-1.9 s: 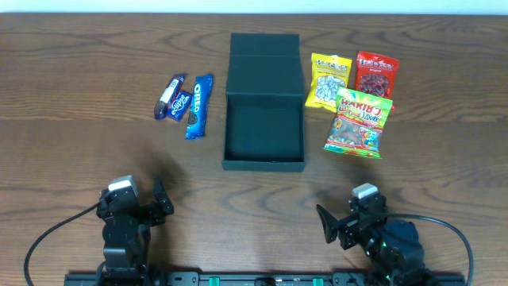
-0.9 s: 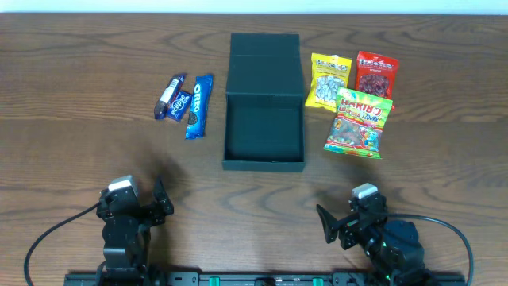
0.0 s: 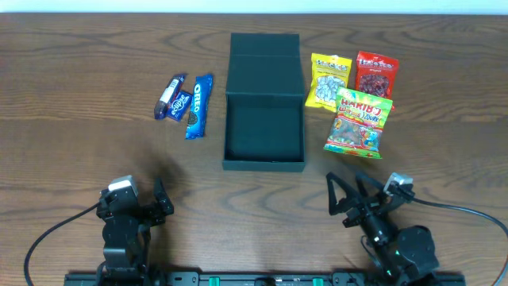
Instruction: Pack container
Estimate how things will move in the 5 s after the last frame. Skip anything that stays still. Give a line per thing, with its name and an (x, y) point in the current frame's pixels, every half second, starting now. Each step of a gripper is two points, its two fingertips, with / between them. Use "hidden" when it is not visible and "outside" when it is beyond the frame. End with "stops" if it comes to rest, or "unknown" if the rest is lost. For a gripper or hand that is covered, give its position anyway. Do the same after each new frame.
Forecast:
green Haribo gummy bag: (358, 123) (358, 123) (358, 123) (356, 122) (352, 135) (329, 135) (299, 122) (286, 118) (283, 120) (272, 134) (272, 134)
right gripper: (329, 174)/(359, 173) (344, 127)/(376, 126) (339, 132)/(373, 133) (340, 133)/(367, 134) (342, 145)/(361, 147) (324, 148)/(341, 149) (297, 140)/(313, 138) (280, 135)/(298, 133) (279, 137)/(296, 135) (257, 132)/(287, 130) (297, 176)/(333, 172)

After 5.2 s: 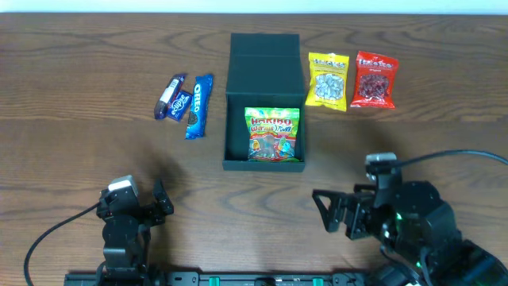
blue Oreo pack: (199, 106) (199, 106) (199, 106) (199, 106) (199, 106) (199, 106) (199, 106) (204, 103) (223, 94) (240, 122) (239, 131)
left gripper: (129, 178)/(158, 177) (131, 155)/(167, 157) (141, 114)/(181, 117) (161, 73)/(200, 73) (177, 101)/(210, 104) (182, 117)/(216, 119) (187, 119)/(210, 122) (192, 116)/(212, 119) (208, 109)/(228, 113) (228, 131)/(250, 136) (222, 118)/(252, 125)
right gripper: (314, 193)/(351, 189) (317, 205)/(352, 202) (319, 211)/(353, 208) stops

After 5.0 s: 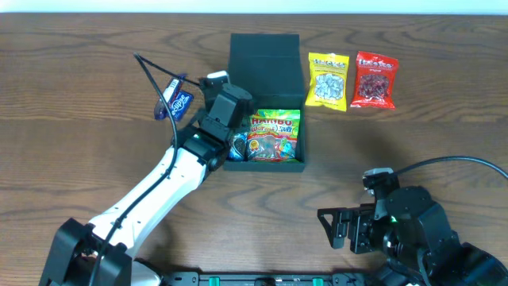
red Hacks candy bag: (375, 79) (375, 79) (375, 79) (374, 79) (374, 79) (374, 79) (363, 84) (353, 89) (319, 102) (284, 116) (273, 122)
left gripper: (222, 118)/(252, 125) (159, 99)/(200, 104) (136, 97)/(195, 100) stops
right gripper: (319, 211)/(353, 208) (317, 211)/(352, 207) (331, 167)/(369, 172) (342, 137)/(375, 143) (353, 113)/(378, 117) (363, 89)/(381, 92) (357, 96)/(375, 97) (352, 103)/(368, 101) (328, 116)/(335, 108) (300, 127)/(298, 113) (288, 126)/(287, 112)

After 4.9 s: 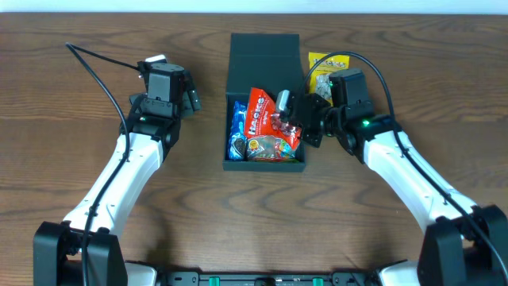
yellow Hacks candy bag: (328, 81) (328, 81) (328, 81) (329, 78) (330, 76) (334, 76) (338, 78) (302, 111) (265, 144) stops
right gripper: (288, 126)/(287, 115) (286, 126)/(286, 99) (314, 73)/(355, 73) (319, 76)/(350, 77) (324, 80)/(345, 81) (330, 83)/(347, 84) (337, 85)/(353, 85) (302, 115)/(313, 108) (268, 145)/(273, 132) (273, 140)/(276, 126) (277, 141)/(279, 127)

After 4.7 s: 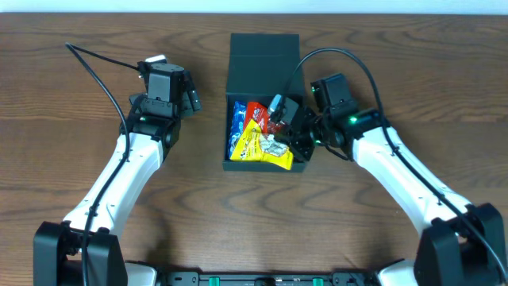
left gripper: (133, 97)/(197, 100) (133, 97)/(197, 100) (133, 97)/(197, 100) (133, 97)/(197, 100) (133, 97)/(197, 100) (133, 97)/(197, 100) (133, 101)/(197, 103) (133, 104)/(197, 107) (133, 96)/(194, 98) (131, 96)/(187, 97) (131, 99)/(182, 99)
right gripper: (275, 138)/(278, 124) (278, 142)/(280, 128) (274, 141)/(276, 129) (264, 138)/(268, 129) (264, 136)/(268, 126) (285, 135)/(292, 120) (325, 164)/(339, 150) (331, 185)/(363, 179) (330, 188)/(366, 184) stops

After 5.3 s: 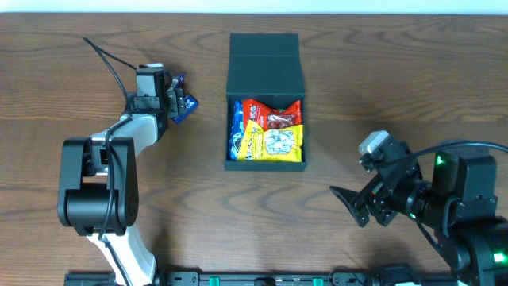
dark blue chocolate bar: (169, 96) (169, 96) (168, 96) (164, 95) (163, 88) (228, 119) (233, 128) stops
left gripper: (133, 99)/(183, 101) (147, 105)/(180, 106) (154, 107)/(177, 110) (154, 106)/(175, 108) (152, 102)/(172, 103) (218, 123)/(235, 131) (220, 129)/(243, 137) (198, 113)/(237, 121) (145, 97)/(199, 102) (168, 112)/(210, 122) (175, 115)/(200, 121)

